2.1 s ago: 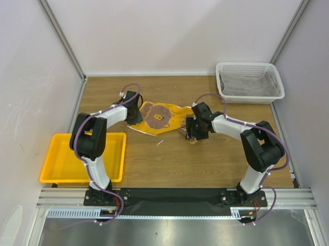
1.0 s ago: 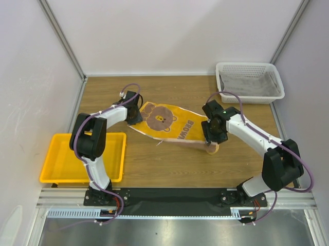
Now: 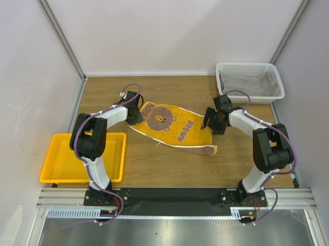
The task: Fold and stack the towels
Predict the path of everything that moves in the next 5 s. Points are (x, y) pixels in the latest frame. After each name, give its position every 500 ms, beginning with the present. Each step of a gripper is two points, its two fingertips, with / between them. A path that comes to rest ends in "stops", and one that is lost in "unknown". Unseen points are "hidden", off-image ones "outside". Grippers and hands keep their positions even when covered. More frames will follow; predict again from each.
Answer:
robot's left gripper: (135, 124)/(139, 122) (126, 121)/(138, 117) (122, 128)/(131, 124) (126, 128)/(128, 127) stops
robot's right gripper: (202, 128)/(213, 133) (208, 120)/(220, 126) (213, 133)/(224, 141) (214, 134)/(225, 143) (212, 145)/(221, 155) (215, 139)/(219, 151) (213, 138)/(212, 151) (218, 141)/(214, 153) (218, 138)/(214, 149) (216, 137)/(211, 149) (213, 137)/(209, 151)

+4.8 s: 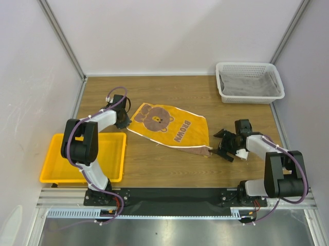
yellow and brown bear towel: (172, 129) (171, 129) (171, 129) (172, 125) (174, 104) (177, 82) (178, 86) (179, 110) (180, 132) (181, 140) (180, 143)
robot's left gripper: (126, 126)/(126, 126) (126, 126)/(126, 126) (126, 126)/(126, 126) (125, 126)/(125, 126) (124, 114)/(124, 114) (120, 71)/(120, 71) (121, 69)/(121, 69) (133, 108)/(133, 108) (134, 133)/(134, 133) (133, 148)/(133, 148) (139, 164)/(139, 164)
robot's right gripper: (214, 137)/(210, 150) (211, 142)/(211, 155) (210, 147)/(211, 158) (210, 151)/(210, 151) (222, 121)/(222, 121) (235, 70)/(235, 70) (225, 75)/(225, 75) (224, 108)/(224, 108) (225, 139)/(225, 139) (227, 151)/(227, 151) (226, 138)/(226, 138)

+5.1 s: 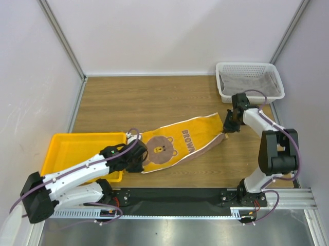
robot's left gripper: (142, 169)/(142, 169) (134, 173)/(147, 174) (146, 143)/(164, 144) (156, 133)/(173, 135) (153, 139)/(169, 139) (152, 141)/(167, 140) (150, 138)/(166, 138) (149, 137)/(165, 137) (148, 137)/(164, 137) (147, 139)/(161, 139) (148, 146)/(156, 146)
robot's right gripper: (224, 132)/(224, 132) (216, 118)/(216, 118) (221, 117)/(235, 123) (189, 124)/(201, 131) (184, 136)/(196, 143) (199, 148)/(212, 155) (215, 139)/(220, 143) (223, 128)/(223, 128) (231, 140)/(231, 140) (226, 129)/(226, 129) (211, 136)/(211, 136)

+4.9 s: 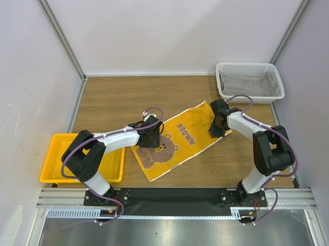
yellow and brown bear towel: (179, 140) (176, 140) (169, 133) (168, 131) (168, 131) (168, 131) (168, 131) (168, 131) (166, 127) (165, 121) (163, 115)
robot's left gripper: (148, 145)/(156, 145) (148, 149)/(155, 149) (152, 157)/(159, 157) (156, 158)/(164, 159) (144, 145)/(157, 145) (136, 169)/(146, 163) (138, 171)/(146, 166) (140, 169)/(143, 167) (141, 168)/(142, 167) (140, 166)/(140, 166) (137, 126)/(137, 126)
robot's right gripper: (212, 136)/(212, 136) (203, 130)/(203, 130) (188, 109)/(188, 109) (179, 106)/(179, 106) (185, 112)/(193, 114) (186, 150)/(196, 155) (188, 160)/(196, 165) (190, 166)/(197, 171) (187, 168)/(192, 171) (190, 166)/(190, 166) (183, 123)/(183, 123)

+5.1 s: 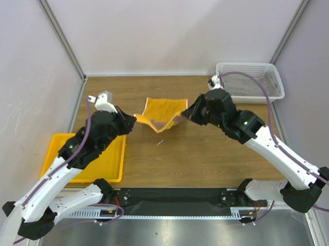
yellow and brown bear towel: (162, 114) (161, 112) (169, 121) (174, 121) (175, 107) (172, 79) (169, 78) (172, 105) (175, 132) (175, 129) (176, 113)
robot's left gripper: (135, 117)/(135, 117) (118, 84)/(118, 84) (135, 89)/(135, 89) (145, 86)/(145, 86) (150, 79)/(150, 79) (139, 50)/(139, 50) (114, 56)/(114, 56) (127, 82)/(127, 82) (145, 100)/(145, 100) (149, 90)/(149, 90) (154, 77)/(154, 77)
robot's right gripper: (183, 113)/(183, 113) (200, 75)/(200, 75) (204, 83)/(204, 83) (202, 83)/(202, 83) (198, 72)/(198, 72) (199, 45)/(199, 45) (205, 56)/(205, 56) (206, 78)/(206, 78) (201, 99)/(201, 99) (197, 88)/(197, 88) (198, 77)/(198, 77)

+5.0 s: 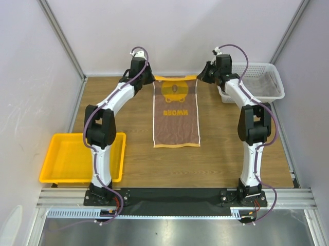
yellow and brown bear towel: (176, 112) (176, 121) (176, 127) (177, 129) (176, 130) (177, 131) (177, 132) stops
robot's left gripper: (153, 78)/(153, 78) (150, 108)/(150, 108) (152, 131)/(152, 131) (152, 135)/(152, 135) (150, 129)/(150, 129) (151, 140)/(151, 140) (153, 149)/(153, 149) (152, 153)/(153, 153) (148, 126)/(161, 125) (152, 116)/(161, 114) (152, 117)/(158, 115)
robot's right gripper: (198, 78)/(198, 78) (200, 104)/(200, 104) (203, 130)/(203, 130) (204, 132)/(204, 132) (204, 125)/(204, 125) (204, 138)/(204, 138) (204, 150)/(204, 150) (204, 151)/(204, 151) (197, 125)/(208, 128) (193, 110)/(200, 113) (194, 109)/(199, 112)

